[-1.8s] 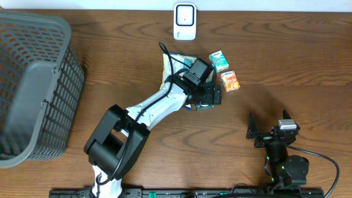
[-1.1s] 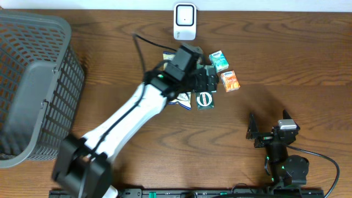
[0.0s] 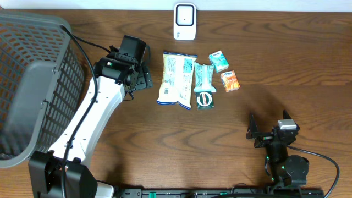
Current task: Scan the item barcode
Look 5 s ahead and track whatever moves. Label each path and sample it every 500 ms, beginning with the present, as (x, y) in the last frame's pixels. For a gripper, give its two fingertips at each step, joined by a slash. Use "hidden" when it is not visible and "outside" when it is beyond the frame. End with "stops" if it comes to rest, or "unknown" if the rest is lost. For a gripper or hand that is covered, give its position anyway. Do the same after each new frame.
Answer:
right gripper: (251, 113)/(285, 110) (251, 114)/(285, 110) (237, 119)/(261, 109) (258, 114)/(292, 99) (271, 97)/(312, 81) (244, 71)/(262, 70) (230, 71)/(235, 76) (227, 56)/(230, 61) (224, 33)/(228, 39) (229, 14)/(233, 26) (233, 43)/(256, 45)

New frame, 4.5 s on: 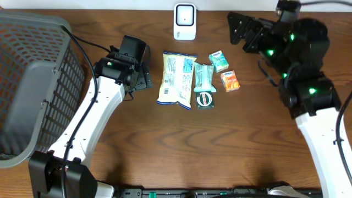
orange tissue pack: (230, 81) (230, 81) (230, 81) (230, 81) (230, 81) (230, 81) (230, 81) (229, 82) (226, 82) (221, 80) (217, 73)
right gripper: (229, 14)/(233, 26) (233, 43)/(256, 45) (231, 57)/(254, 59) (236, 64)/(252, 66) (237, 72)/(245, 73) (231, 79)/(236, 80) (228, 81)/(233, 83) (229, 84)/(232, 86) (228, 87)/(231, 88) (225, 85)/(227, 86) (221, 79)/(223, 80)

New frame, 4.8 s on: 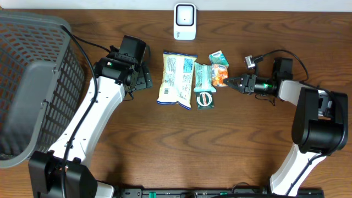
orange tissue pack: (219, 75) (213, 69) (206, 63) (199, 58) (200, 57) (201, 56) (198, 58) (191, 62) stops
right gripper: (223, 81)/(225, 83) (217, 76)/(219, 77) (211, 70)/(213, 71) (205, 64)/(207, 65) (205, 63)/(208, 64) (206, 63)/(209, 64) (203, 64)/(205, 66) (196, 68)/(199, 69) stops

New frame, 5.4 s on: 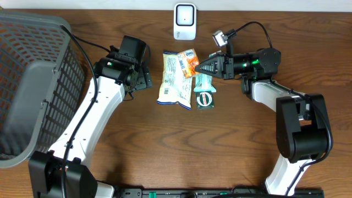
orange tissue pack: (189, 63) (189, 63) (195, 35) (209, 37) (223, 43) (221, 36) (203, 20) (195, 10) hidden hidden hidden
right gripper: (195, 69)/(197, 70) (195, 69)/(197, 70) (199, 42)/(201, 43) (210, 45)/(213, 45) (223, 51)/(227, 51) (221, 46)/(225, 46) (203, 31)/(208, 29) (196, 20)/(201, 18) (179, 15)/(184, 12) (180, 14)/(186, 11) (206, 14)/(211, 12)

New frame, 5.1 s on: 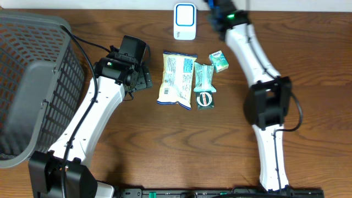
orange tissue pack: hidden hidden (337, 64) (344, 79) stops
teal tissue pack: (218, 61) (218, 61) (218, 61) (218, 61) (218, 61) (218, 61) (218, 61) (218, 62) (218, 62) (217, 62) (226, 45)
right gripper: (212, 14)/(217, 13) (287, 36)/(293, 36) (333, 60)/(339, 60) (331, 71)/(338, 71) (288, 66)/(295, 67) (245, 62)/(252, 62) (218, 60)/(225, 60) (215, 62)/(220, 63) (215, 63)/(220, 63) (217, 63)/(220, 64) (227, 46)/(229, 48)

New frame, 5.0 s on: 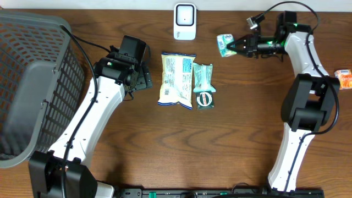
teal tissue pack: (226, 45) (203, 47) (191, 53) (188, 55) (191, 46) (195, 34) (198, 24) hidden hidden hidden hidden
right gripper: (227, 46)/(229, 48) (204, 48)/(206, 50) (192, 54)/(194, 56) (188, 56)/(191, 58) (191, 48)/(194, 48) (194, 37)/(198, 36) (195, 28)/(200, 25) (186, 23)/(191, 21) (184, 25)/(189, 23) (204, 23)/(210, 21) (278, 35)/(284, 35)

